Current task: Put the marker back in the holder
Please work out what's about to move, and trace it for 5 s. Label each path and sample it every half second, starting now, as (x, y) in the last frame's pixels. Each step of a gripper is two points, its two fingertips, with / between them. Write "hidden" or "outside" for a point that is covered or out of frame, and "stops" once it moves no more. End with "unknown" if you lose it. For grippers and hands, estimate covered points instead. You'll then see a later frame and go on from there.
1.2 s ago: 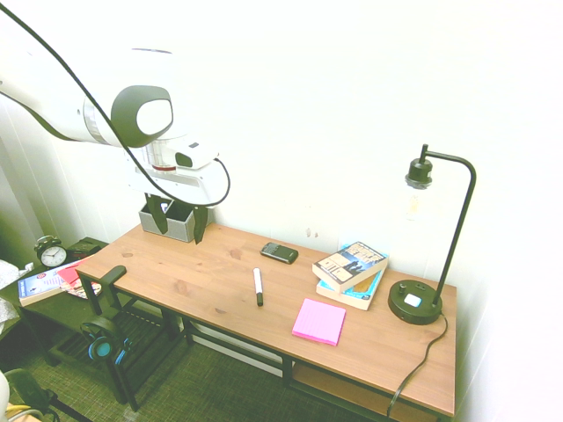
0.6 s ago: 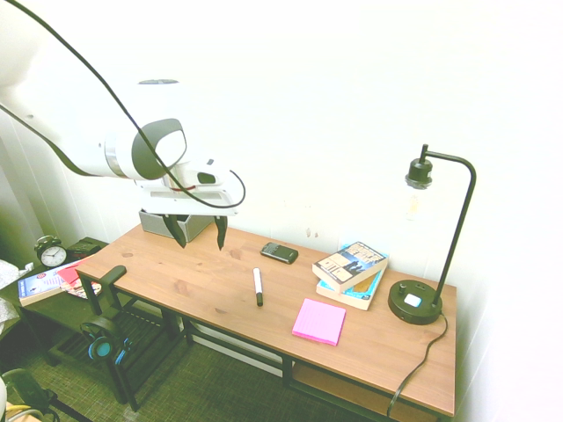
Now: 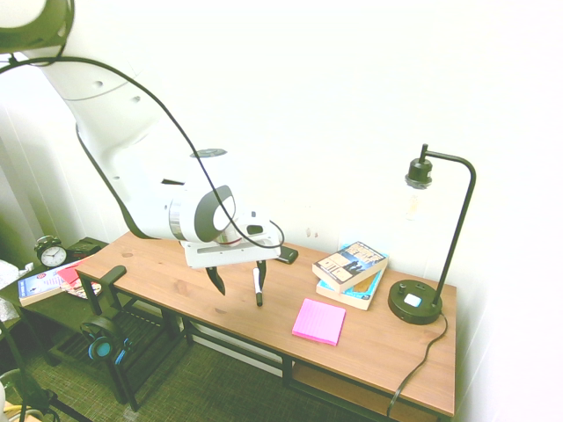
white marker with black cap: (259, 287) (259, 287) (259, 287) (260, 287) (256, 276) (209, 249) (172, 221) (150, 196) (163, 201) (168, 208) (173, 215)
gripper: (260, 286)/(227, 290) (275, 288)/(244, 293) (280, 287)/(249, 292) (271, 288)/(256, 290) (262, 284)/(258, 284) (212, 249)/(209, 248) (142, 211)/(140, 211) (150, 196)/(149, 194) (161, 201)/(160, 200) (164, 211)/(164, 209) (170, 213)/(168, 209)

